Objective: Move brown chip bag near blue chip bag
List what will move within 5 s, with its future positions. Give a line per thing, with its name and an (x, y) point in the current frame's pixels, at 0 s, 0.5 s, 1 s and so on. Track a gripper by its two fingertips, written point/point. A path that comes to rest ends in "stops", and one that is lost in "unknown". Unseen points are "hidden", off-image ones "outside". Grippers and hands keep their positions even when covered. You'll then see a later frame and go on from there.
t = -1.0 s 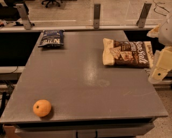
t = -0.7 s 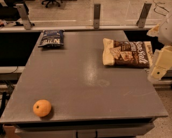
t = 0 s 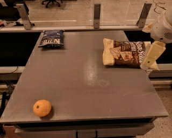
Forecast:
brown chip bag: (129, 54) (129, 54) (129, 54) (129, 54) (127, 52) (126, 48) (126, 43) (119, 39) (112, 34) (100, 30) (91, 29)
robot gripper: (144, 67)/(143, 30) (140, 62)/(139, 29) (135, 61)/(135, 33) (130, 62)/(131, 39) (126, 59)/(127, 44) (123, 51)/(125, 43) (124, 43)/(125, 38) (117, 38)/(119, 34) (110, 34)/(112, 30) (99, 31)/(100, 27) (90, 29)/(92, 25)

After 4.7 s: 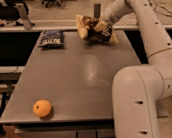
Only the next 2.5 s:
brown chip bag: (96, 29) (89, 29) (85, 31) (82, 32) (81, 33) (81, 33)
robot gripper: (95, 29)/(96, 26) (88, 29)/(90, 25) (83, 31)/(85, 27) (80, 34)/(82, 28) (77, 40)/(80, 29) (77, 43)/(80, 26)

